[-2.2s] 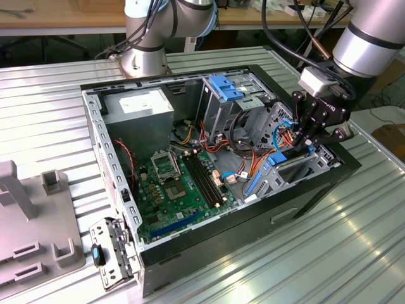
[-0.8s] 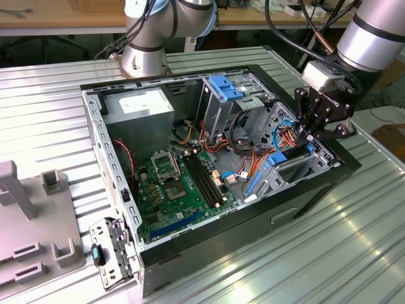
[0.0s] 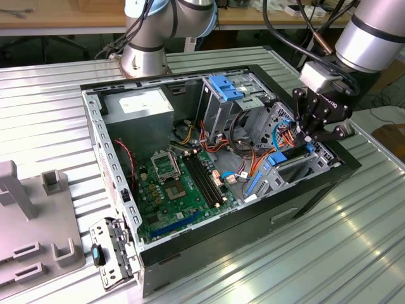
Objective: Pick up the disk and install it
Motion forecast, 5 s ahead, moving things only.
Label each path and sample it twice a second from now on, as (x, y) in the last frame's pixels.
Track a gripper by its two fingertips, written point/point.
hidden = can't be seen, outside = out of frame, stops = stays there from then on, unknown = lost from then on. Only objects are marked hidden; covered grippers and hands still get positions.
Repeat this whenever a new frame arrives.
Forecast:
gripper: (302, 142)/(302, 143) (309, 132)/(310, 132) (314, 125)/(314, 126) (306, 117)/(306, 117) (302, 113)/(303, 113) (298, 111)/(309, 117) (292, 111)/(308, 120) (291, 116)/(303, 123) (296, 121)/(299, 122) stops

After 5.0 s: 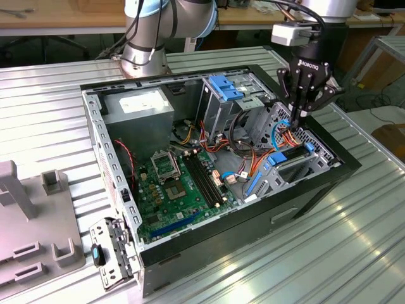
blue SATA data cable: (280, 129) (280, 129) (280, 130) (281, 134) stops
gripper: (298, 123)/(300, 124) (297, 124)/(300, 125) (294, 123)/(297, 125) (303, 137)/(305, 139) (300, 138)/(303, 140) (299, 140)/(301, 142) stops

